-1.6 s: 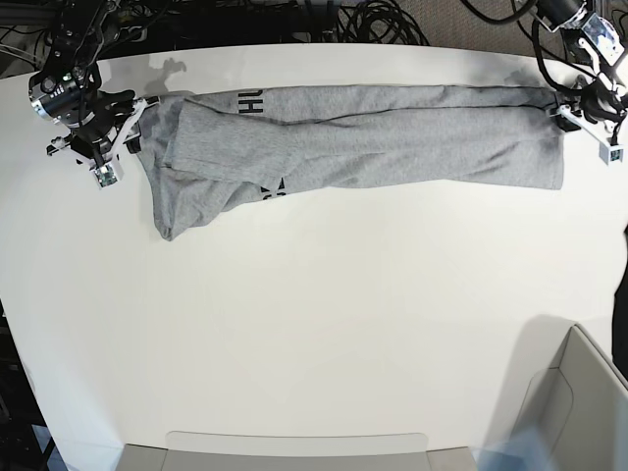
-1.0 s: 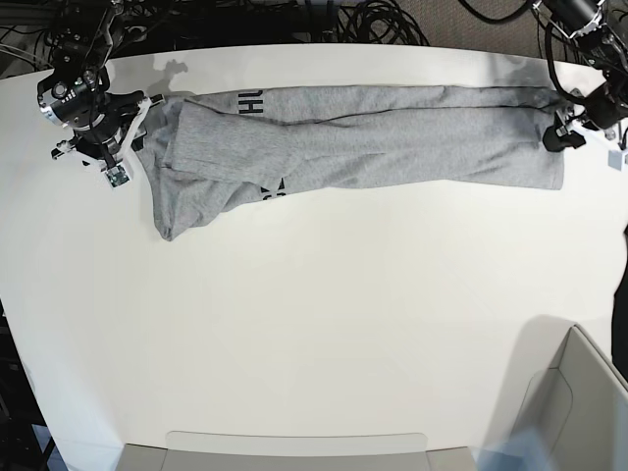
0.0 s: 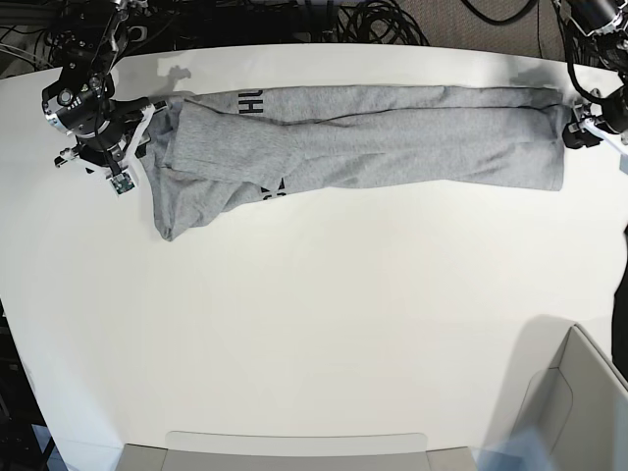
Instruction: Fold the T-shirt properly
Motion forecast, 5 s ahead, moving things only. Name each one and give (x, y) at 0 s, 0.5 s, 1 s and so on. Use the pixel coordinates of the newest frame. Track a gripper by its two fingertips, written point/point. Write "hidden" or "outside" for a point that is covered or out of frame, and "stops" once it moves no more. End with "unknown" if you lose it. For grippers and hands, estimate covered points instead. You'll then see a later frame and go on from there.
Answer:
robot's left gripper: (584, 133)/(564, 135) (567, 138)/(546, 137) (575, 129)/(554, 129) (564, 133)/(544, 132) (544, 130)/(524, 127) (575, 133)/(554, 133) (556, 137)/(535, 135) (554, 138)/(533, 136) (530, 121)/(524, 121) (558, 135)/(554, 135) (558, 156)/(554, 154)

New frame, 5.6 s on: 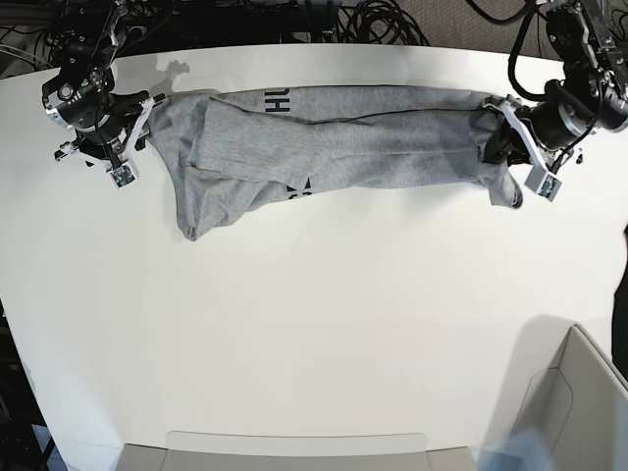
grey T-shirt with black lettering: (322, 143) (311, 145) (300, 146) (298, 145) (297, 144) (297, 144) (297, 144) (302, 142) (310, 140) (317, 137) (318, 134)
robot's left gripper: (496, 145)/(492, 142) (425, 147)/(421, 144) (382, 139)/(376, 136) (398, 152)/(379, 144) (412, 126)/(399, 121) (412, 125)/(400, 121) (413, 126)/(400, 121) (412, 126)/(400, 121) (412, 126)/(399, 122) (389, 110)/(377, 105) (390, 107)/(377, 102)
robot's right gripper: (137, 146)/(119, 154) (136, 146)/(118, 154) (136, 146)/(118, 155) (136, 146)/(118, 155) (113, 171)/(94, 175) (90, 150)/(69, 149) (134, 161)/(115, 162) (214, 157)/(200, 159) (229, 149)/(216, 152) (213, 129)/(199, 134) (216, 129)/(202, 133)

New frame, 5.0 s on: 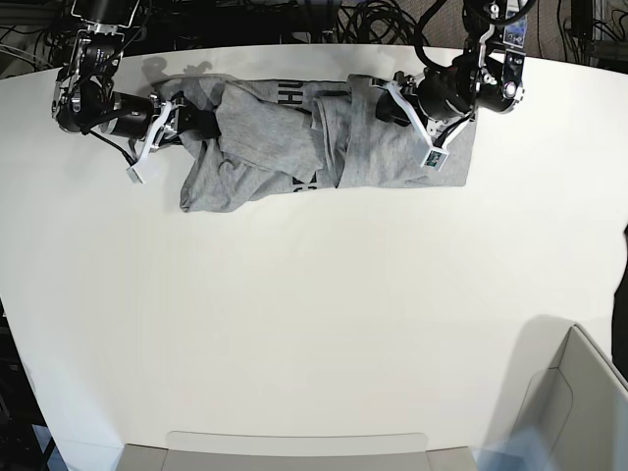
grey T-shirt with black lettering: (318, 134) (320, 138) (257, 146) (271, 148) (288, 150) (316, 153) (325, 146) (329, 138) (329, 138) (329, 138) (335, 145)
robot's left gripper: (390, 107)/(377, 102) (390, 108)/(377, 102) (387, 111)/(374, 104) (444, 109)/(431, 105) (493, 94)/(480, 91) (502, 94)/(488, 91) (501, 95)/(487, 92) (501, 95)/(487, 92) (479, 145)/(470, 143) (345, 117)/(342, 115) (355, 106)/(353, 105)
robot's right gripper: (216, 129)/(202, 133) (226, 137)/(223, 138) (154, 153)/(152, 154) (154, 176)/(151, 178) (227, 174)/(223, 177) (310, 153)/(307, 155) (356, 128)/(342, 135) (401, 132)/(384, 146) (317, 196)/(317, 196) (256, 201)/(255, 201) (267, 183)/(267, 183)

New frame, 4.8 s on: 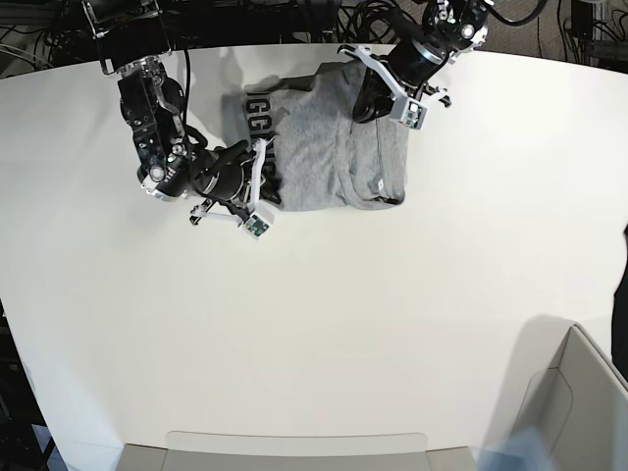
grey T-shirt with black lettering: (329, 138) (345, 155) (359, 164) (373, 182) (386, 202) (457, 214) (494, 207) (493, 206) (506, 211) (521, 211) (521, 211)
robot's left gripper: (349, 104)/(347, 102) (388, 153)/(386, 152) (386, 244)/(384, 243) (350, 181)/(347, 181) (360, 171)/(358, 171) (472, 186)/(470, 186) (494, 227)/(492, 227) (445, 191)/(443, 191) (468, 162)/(466, 162) (477, 169)/(475, 168) (506, 144)/(503, 143)
robot's right gripper: (267, 191)/(266, 191) (271, 161)/(271, 161) (286, 142)/(285, 142) (178, 213)/(178, 213) (174, 200)/(174, 200) (175, 201)/(174, 201) (178, 194)/(178, 194) (176, 193)/(176, 193) (176, 190)/(176, 190) (182, 200)/(182, 200) (201, 152)/(201, 152)

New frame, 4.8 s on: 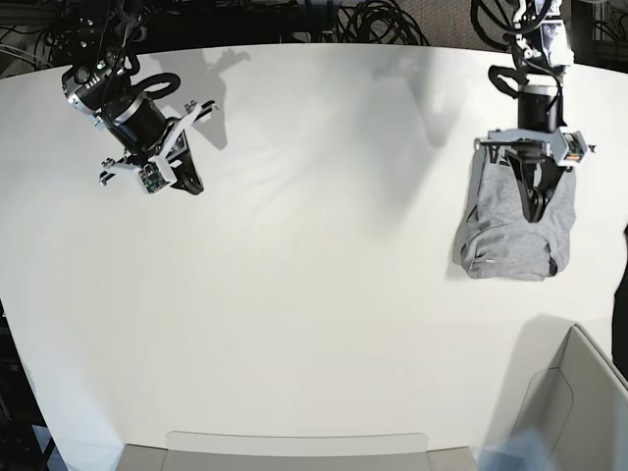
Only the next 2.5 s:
robot's left gripper: (514, 199)/(512, 199) (506, 80)/(505, 80) outside outside outside (450, 7)/(450, 8)
robot's right gripper: (193, 190)/(193, 190) (220, 99)/(219, 99) (230, 31)/(230, 32) outside outside outside

